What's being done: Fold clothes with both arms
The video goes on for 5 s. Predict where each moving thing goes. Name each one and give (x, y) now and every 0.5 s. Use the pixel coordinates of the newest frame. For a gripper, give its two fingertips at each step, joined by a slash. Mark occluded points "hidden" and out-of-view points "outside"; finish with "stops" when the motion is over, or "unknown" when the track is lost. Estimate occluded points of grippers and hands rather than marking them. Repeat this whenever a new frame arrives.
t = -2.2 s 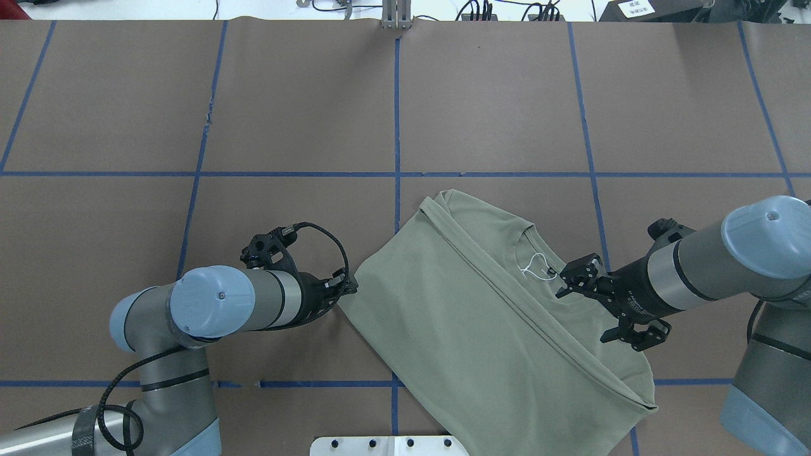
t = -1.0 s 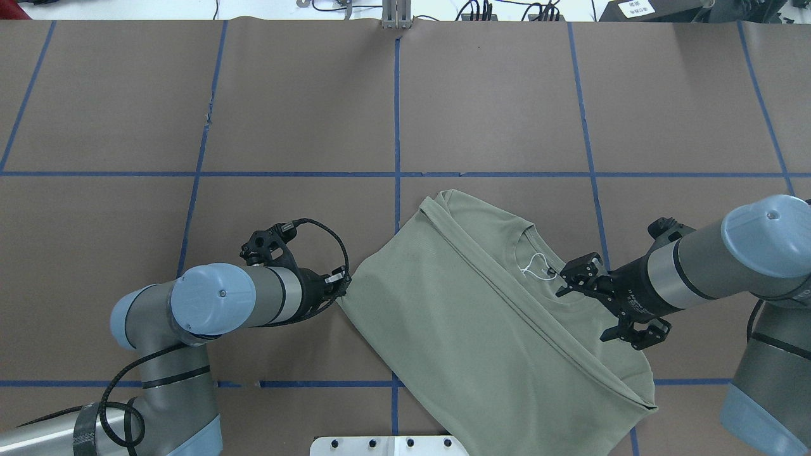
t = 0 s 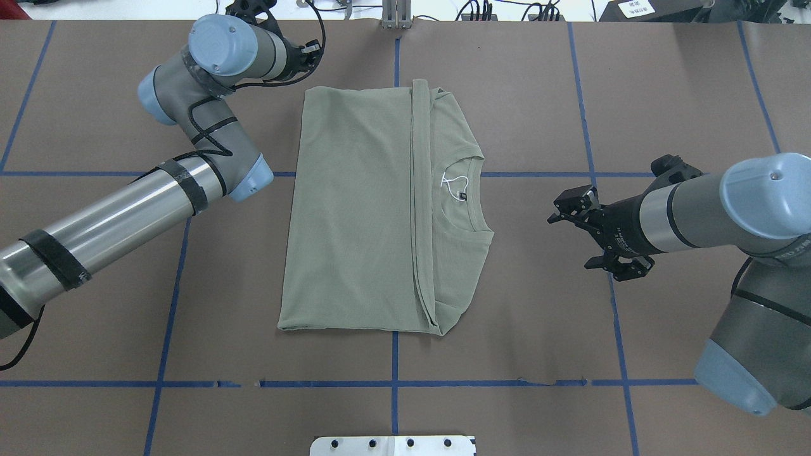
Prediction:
robot's left gripper: (308, 67)/(311, 66) (293, 78)/(316, 67) (252, 91)/(274, 79) (235, 97)/(258, 85) (227, 102)/(249, 90) (225, 101)/(247, 89) (224, 100)/(246, 88) stops
robot's right gripper: (548, 218)/(582, 259) (506, 207)/(541, 244) (446, 252)/(495, 268) (422, 285)/(473, 278) (402, 284)/(450, 275) (411, 294)/(458, 284) (427, 301)/(473, 290) (492, 301)/(538, 287) (493, 277)/(541, 262) (422, 223)/(470, 212) (401, 200)/(447, 192)

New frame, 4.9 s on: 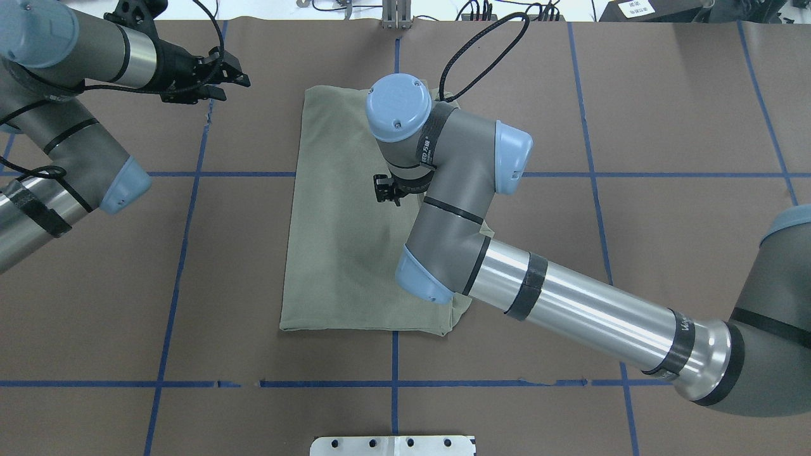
robot's left gripper: (226, 96)/(248, 83) (225, 96)/(248, 83) (226, 96)/(248, 83) (227, 93)/(250, 80) (225, 93)/(248, 80) (215, 107)/(238, 92) (229, 117)/(252, 102) (243, 131)/(266, 116) (238, 133)/(262, 118) (228, 138)/(251, 123) (223, 141)/(247, 126)
robot's right gripper: (400, 202)/(446, 194) (416, 192)/(459, 183) (430, 190)/(473, 181) (489, 183)/(532, 171) (466, 160)/(510, 150) (427, 138)/(470, 134) (412, 170)/(455, 183) (440, 239)/(480, 267) (442, 288)/(476, 322) (440, 297)/(472, 330) (440, 301)/(468, 329)

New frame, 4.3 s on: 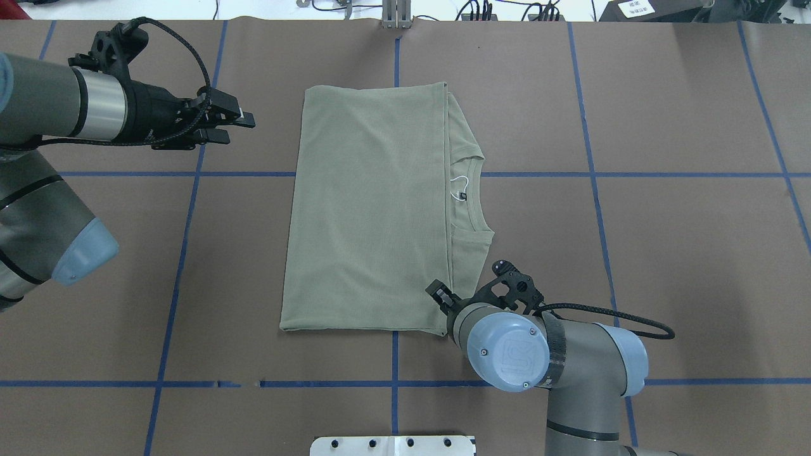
olive green T-shirt: (380, 213) (380, 213) (380, 213) (381, 213) (385, 215) (389, 218) (389, 218) (389, 218) (389, 218) (392, 230) (394, 244)
robot's left gripper: (230, 137)/(253, 122) (225, 140)/(248, 125) (221, 142)/(244, 127) (229, 157)/(252, 142) (289, 264)/(313, 248) (296, 330)/(321, 313) (290, 341)/(315, 325) (291, 347)/(315, 333) (303, 341)/(305, 340) (308, 340)/(308, 339) (314, 352)/(314, 351)
robot's right gripper: (439, 296)/(473, 329) (441, 301)/(470, 330) (448, 311)/(456, 319) (451, 312)/(452, 313) (466, 315)/(466, 316) (468, 318)/(469, 319) (469, 318)/(469, 319) (468, 319)/(469, 320) (468, 319)/(469, 320) (467, 322)/(468, 323) (463, 341)/(464, 342)

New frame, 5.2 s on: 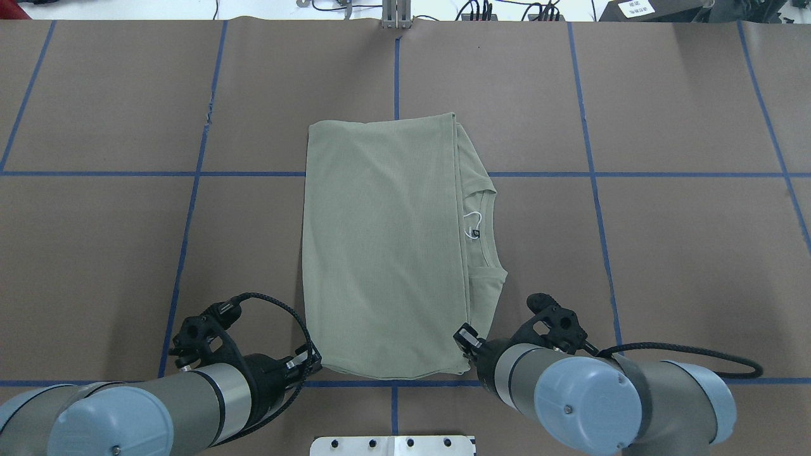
olive green T-shirt: (395, 250) (395, 238) (395, 221) (395, 206) (395, 197) (395, 190) (395, 185) stops
robot's left gripper: (316, 361)/(317, 361) (321, 347)/(322, 347) (313, 273)/(314, 272) (306, 194)/(306, 193) (305, 168)/(305, 168) (304, 148)/(305, 148) (296, 135)/(298, 134) (257, 107)/(281, 98) (207, 112)/(236, 108) (68, 109)/(98, 116) outside
robot's right gripper: (468, 351)/(469, 351) (468, 333)/(469, 333) (462, 268)/(463, 269) (464, 200)/(464, 200) (453, 165)/(454, 165) (453, 146)/(453, 147) (460, 134)/(462, 137) (497, 89)/(524, 106) (582, 82)/(622, 97) (730, 92)/(772, 96) outside

